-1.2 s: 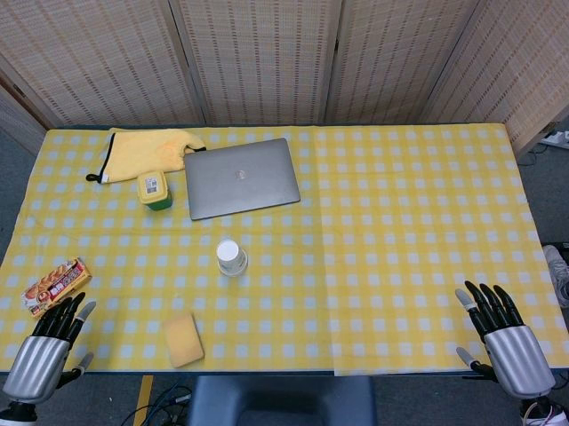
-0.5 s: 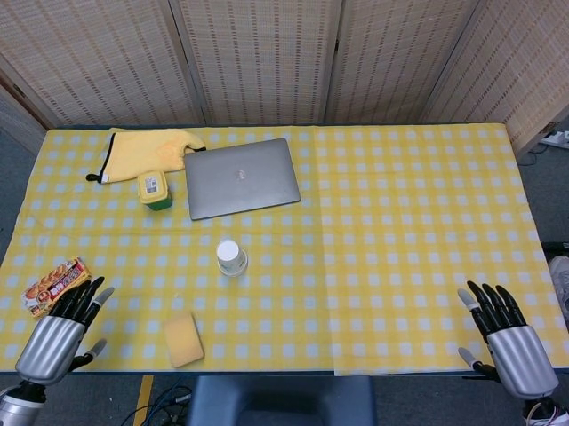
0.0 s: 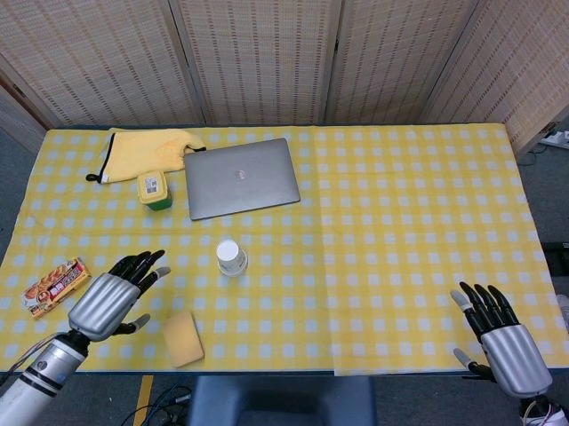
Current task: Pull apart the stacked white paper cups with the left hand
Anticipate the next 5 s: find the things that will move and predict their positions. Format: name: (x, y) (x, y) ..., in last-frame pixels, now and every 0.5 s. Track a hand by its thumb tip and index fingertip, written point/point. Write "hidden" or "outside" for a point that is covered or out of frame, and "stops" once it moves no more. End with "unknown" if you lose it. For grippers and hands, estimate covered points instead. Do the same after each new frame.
white paper cup: (231, 256) (231, 256) (231, 256) (231, 256) (231, 256) (231, 256) (231, 256) (236, 259) (237, 251) (216, 246) (195, 251)
left robot hand: (148, 316)/(169, 269) (190, 281)/(213, 243) (215, 273)/(239, 238) (220, 269)/(243, 236) (220, 266)/(242, 237) (220, 265)/(240, 238) (221, 264)/(238, 240) (226, 265)/(242, 241) (226, 260)/(243, 233) (204, 256)/(219, 228) (183, 261)/(196, 232)
right robot hand: (455, 350)/(452, 292) (457, 342)/(455, 281) (461, 338)/(461, 277) (462, 338)/(463, 278) (464, 336)/(466, 275) (465, 336)/(466, 275) (465, 336)/(466, 275) (465, 338)/(466, 277) (465, 339)/(466, 279) (461, 342)/(460, 282) (457, 344)/(455, 284)

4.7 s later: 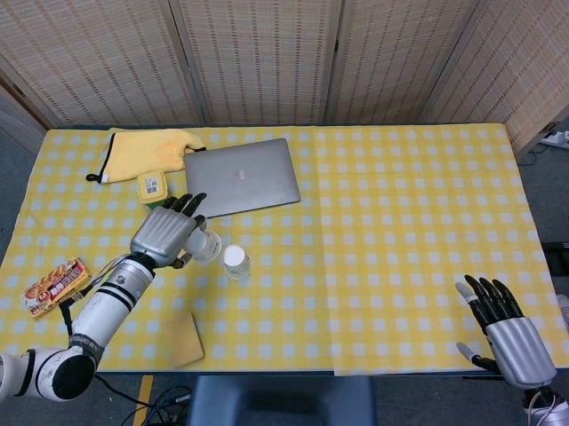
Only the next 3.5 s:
white paper cup: (203, 245) (189, 255) (182, 260) stops
left robot hand: (190, 256)/(204, 226) (178, 265)/(191, 236) (170, 268)/(182, 241) (166, 271)/(182, 237) (168, 279)/(187, 231) (122, 299)/(134, 245) (74, 327)/(70, 275) (46, 344)/(33, 295)
right robot hand: (458, 343)/(457, 283) (456, 345)/(454, 285) (455, 344)/(452, 285) (454, 343)/(451, 284) (456, 346)/(453, 287) (455, 343)/(453, 285) (451, 340)/(448, 281) (448, 337)/(445, 280)

